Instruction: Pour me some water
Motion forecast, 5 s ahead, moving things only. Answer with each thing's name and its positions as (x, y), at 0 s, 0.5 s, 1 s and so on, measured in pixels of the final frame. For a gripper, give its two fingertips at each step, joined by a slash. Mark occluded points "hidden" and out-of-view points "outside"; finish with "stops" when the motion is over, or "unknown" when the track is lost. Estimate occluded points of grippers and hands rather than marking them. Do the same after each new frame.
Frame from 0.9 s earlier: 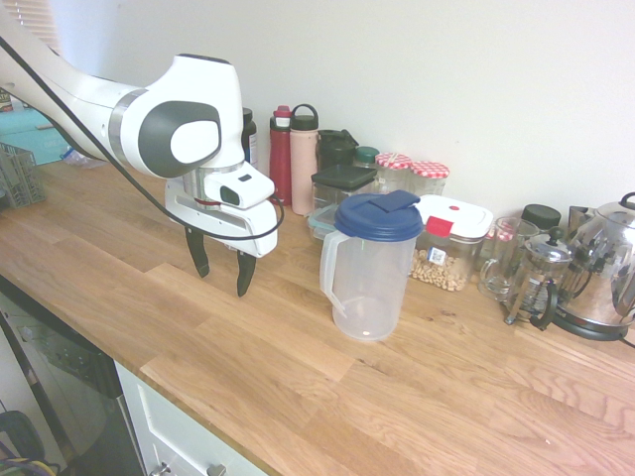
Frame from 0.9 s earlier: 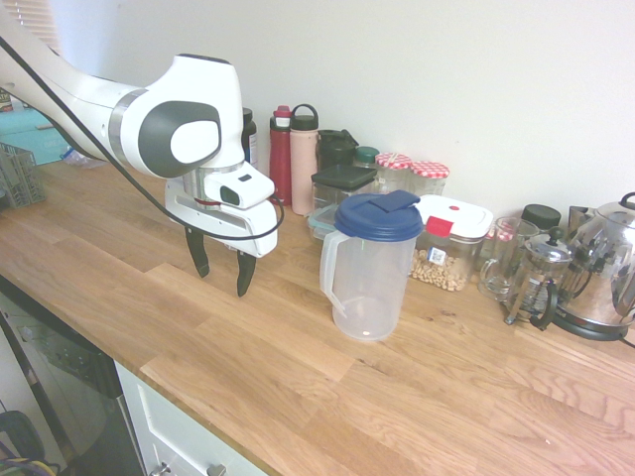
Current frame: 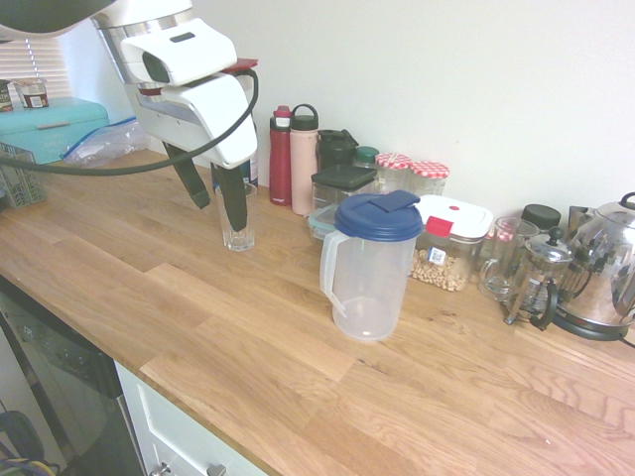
clear pitcher with blue lid: (371, 266) (371, 266) (371, 266) (371, 266) (370, 265) (363, 253) (349, 228) (282, 153) (273, 172) (264, 191) (273, 195)
gripper: (242, 220)/(208, 201) (313, 265)/(272, 238) (354, 263)/(312, 241) (357, 262)/(316, 241) (345, 261)/(324, 251) (338, 255)/(329, 251) (323, 217)/(320, 216) (257, 139)/(253, 140) (240, 154)/(236, 155) (255, 159)/(252, 161) (269, 158)/(266, 159)

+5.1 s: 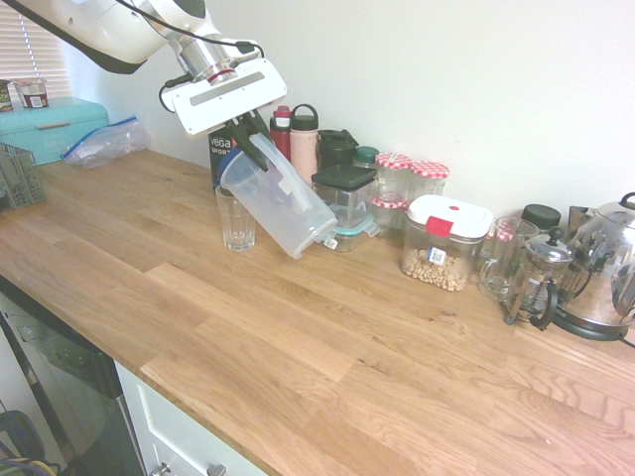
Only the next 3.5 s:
clear pitcher with blue lid: (275, 195) (274, 195) (271, 171) (285, 179) (331, 229) (365, 241) (367, 266) (370, 268)
gripper: (270, 158)/(268, 160) (270, 161)/(267, 162) (264, 119)/(260, 120) (275, 167)/(270, 168) (312, 231)/(307, 230) (344, 243)/(341, 241) (337, 269)/(334, 267) (337, 270)/(334, 268)

